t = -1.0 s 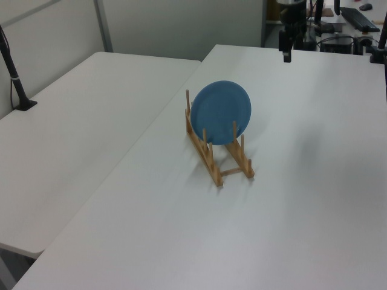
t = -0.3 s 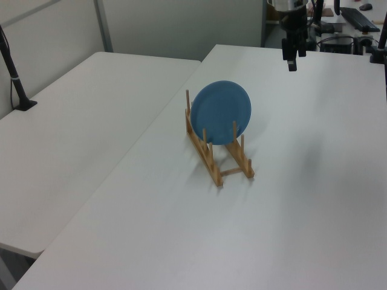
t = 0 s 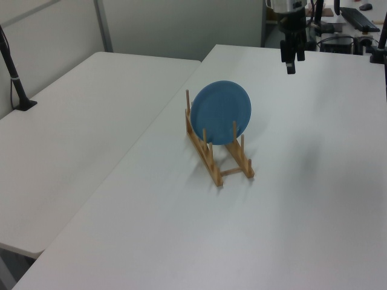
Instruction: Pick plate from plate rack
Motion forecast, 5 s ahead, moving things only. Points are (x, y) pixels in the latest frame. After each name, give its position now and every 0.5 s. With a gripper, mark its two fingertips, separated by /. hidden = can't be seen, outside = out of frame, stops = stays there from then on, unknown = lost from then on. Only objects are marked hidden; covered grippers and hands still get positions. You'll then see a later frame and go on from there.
blue plate: (221, 112) (221, 112) (221, 112) (221, 112) (221, 113) (216, 116) (211, 109) (206, 93) (207, 74) (242, 65) (288, 82)
gripper: (301, 61)/(292, 73) (287, 68)/(278, 80) (261, 66)/(253, 79) (244, 62)/(241, 81) (228, 84)/(226, 100) (223, 90)/(222, 96) (222, 86)/(222, 88) (219, 73)/(218, 75) (221, 48)/(221, 50) (254, 44)/(253, 44) (303, 60)/(303, 60)

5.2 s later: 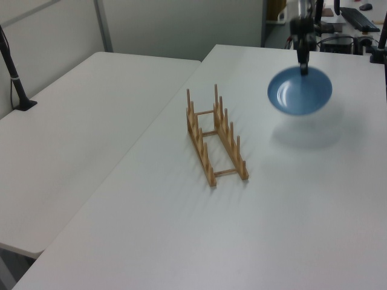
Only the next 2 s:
blue plate: (300, 91) (291, 124) (292, 130) stops
gripper: (306, 74)/(305, 74) (296, 108)/(296, 109) (300, 113)/(299, 115) (298, 105)/(293, 113) (287, 72)/(278, 83)

